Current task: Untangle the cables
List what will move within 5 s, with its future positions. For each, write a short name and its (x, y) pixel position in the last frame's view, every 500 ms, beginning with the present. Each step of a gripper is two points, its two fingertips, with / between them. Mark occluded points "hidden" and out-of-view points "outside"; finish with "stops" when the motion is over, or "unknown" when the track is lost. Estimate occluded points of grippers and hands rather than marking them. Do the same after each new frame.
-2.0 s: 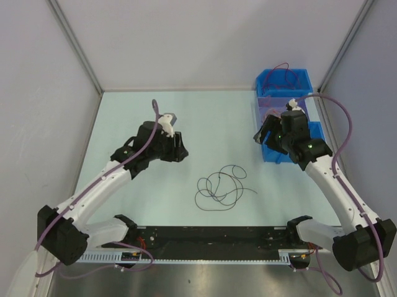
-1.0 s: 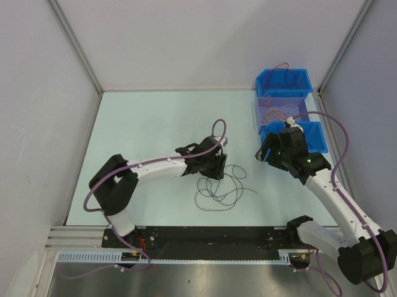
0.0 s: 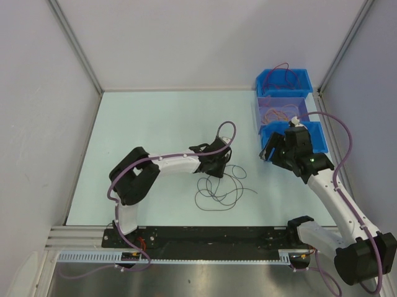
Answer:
dark blue cable: (223, 183) (223, 183) (221, 184) (222, 180) (224, 175) (225, 174) (226, 173) (228, 166) (229, 160) (230, 154) (225, 146)
dark brown cable: (221, 193) (221, 193) (221, 194) (221, 193) (221, 192) (221, 192) (221, 192) (220, 190) (217, 187) (215, 184) (207, 175)
robot's left gripper: (217, 174)/(222, 175) (218, 175)/(223, 176) (220, 177)/(220, 177) (224, 163)/(224, 163) (222, 163)/(222, 163) (222, 161)/(222, 161) (213, 159)/(227, 165) (205, 167)/(220, 174) (206, 176)/(216, 179) (208, 177)/(208, 177) (186, 148)/(186, 148)
robot's right gripper: (261, 155)/(277, 161) (261, 154)/(277, 161) (260, 155)/(275, 161) (249, 153)/(263, 158) (242, 158)/(254, 161) (240, 166)/(250, 168) (245, 164)/(245, 164) (245, 148)/(245, 148) (245, 148)/(245, 148) (252, 147)/(252, 147) (288, 139)/(288, 139)

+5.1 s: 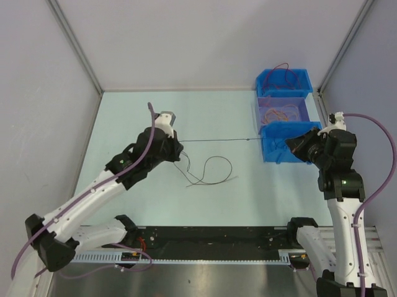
dark blue cable: (223, 144) (222, 133) (229, 120) (241, 121) (278, 136) (272, 111) (293, 110) (305, 113) (310, 126) (299, 133) (293, 138)
robot's left gripper: (182, 146)/(182, 146) (169, 128)/(169, 128) (172, 96)/(172, 96) (178, 101)/(179, 101) (180, 119)/(199, 126) (165, 132)/(186, 138) (160, 133)/(182, 139) stops
robot's right gripper: (287, 141)/(287, 141) (281, 142)/(281, 142) (281, 136)/(281, 136) (286, 134)/(286, 134) (289, 121)/(289, 121) (310, 92)/(310, 92) (324, 89)/(324, 89) (336, 92)/(336, 92) (338, 110)/(338, 110) (305, 125)/(305, 125) (301, 139)/(301, 139)

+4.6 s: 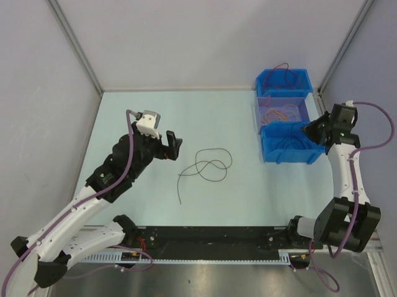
dark blue cable: (294, 135) (293, 139) (292, 142) stops
dark brown cable: (206, 169) (206, 169) (206, 169) (206, 169) (206, 169) (206, 169) (206, 169) (206, 169) (205, 168) (206, 157) (210, 134)
robot's left gripper: (159, 133)/(181, 139) (159, 134)/(181, 139) (160, 134)/(181, 140) (161, 135)/(183, 141) (163, 138)/(184, 144) (163, 139)/(184, 145) (163, 139)/(184, 145) (162, 138)/(184, 144) (162, 138)/(183, 144) (162, 138)/(183, 144) (170, 140)/(190, 145)
robot's right gripper: (302, 129)/(302, 129) (302, 141)/(302, 141) (306, 134)/(312, 143) (294, 123)/(302, 133) (242, 138)/(253, 141) (214, 156)/(223, 155) (205, 159)/(213, 157) (207, 164)/(215, 162) (211, 163)/(211, 163) (205, 144)/(205, 144) (218, 101)/(218, 101)

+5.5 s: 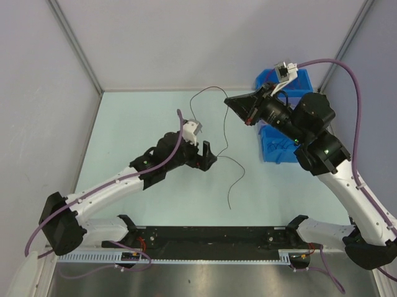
dark brown cable: (220, 139) (223, 136) (226, 134) (230, 133) (235, 134) (224, 144) (219, 149) (218, 148) (217, 145) (212, 138) (206, 133)
robot's left gripper: (200, 150)/(216, 158) (211, 157)/(226, 166) (219, 158)/(229, 165) (225, 153)/(228, 155) (222, 143)/(222, 143) (215, 122)/(215, 122) (207, 115)/(207, 115) (204, 116)/(204, 116) (206, 116)/(206, 116) (198, 107)/(198, 107) (195, 104)/(195, 104)
robot's right gripper: (226, 98)/(226, 98) (239, 94)/(239, 94) (241, 92)/(241, 92) (247, 92)/(247, 92) (267, 90)/(267, 90) (232, 122)/(232, 122) (224, 139)/(235, 139) (249, 124)/(261, 122) (238, 141)/(249, 134) (219, 156)/(233, 149) (204, 154)/(218, 149)

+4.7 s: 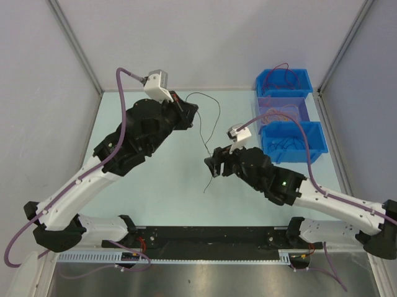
robot's left gripper: (196, 105)/(196, 105) (195, 104)/(195, 104) (197, 103)/(197, 103) (204, 107)/(204, 107) (206, 107)/(206, 107) (207, 107)/(207, 107) (206, 106)/(206, 106) (200, 103)/(200, 103) (204, 103)/(204, 103) (206, 104)/(206, 104) (208, 105)/(208, 105)
robot's right gripper: (206, 159)/(221, 152) (201, 151)/(214, 147) (202, 153)/(217, 146) (207, 147)/(222, 142) (208, 138)/(219, 135) (212, 134)/(212, 134) (214, 134)/(214, 134) (231, 131)/(231, 131) (208, 142)/(220, 138) (204, 138)/(216, 134) (208, 133)/(208, 133)

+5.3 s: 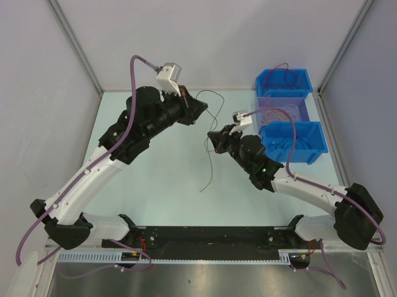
dark brown cable: (211, 131) (229, 123) (248, 121) (262, 121) (276, 122) (286, 124) (290, 125) (290, 130) (288, 137) (286, 140) (286, 140)
robot's left gripper: (207, 104)/(207, 104) (181, 111)/(202, 111) (173, 138)/(194, 140) (182, 146)/(199, 153) (178, 148)/(196, 155) stops
robot's right gripper: (209, 133)/(209, 133) (238, 119)/(238, 119) (263, 107)/(263, 107) (279, 99)/(279, 99) (294, 98)/(294, 98) (310, 101)/(310, 101) (321, 107)/(321, 107) (314, 125)/(314, 125) (310, 135)/(311, 136) (309, 124)/(322, 133) (291, 118)/(305, 125)

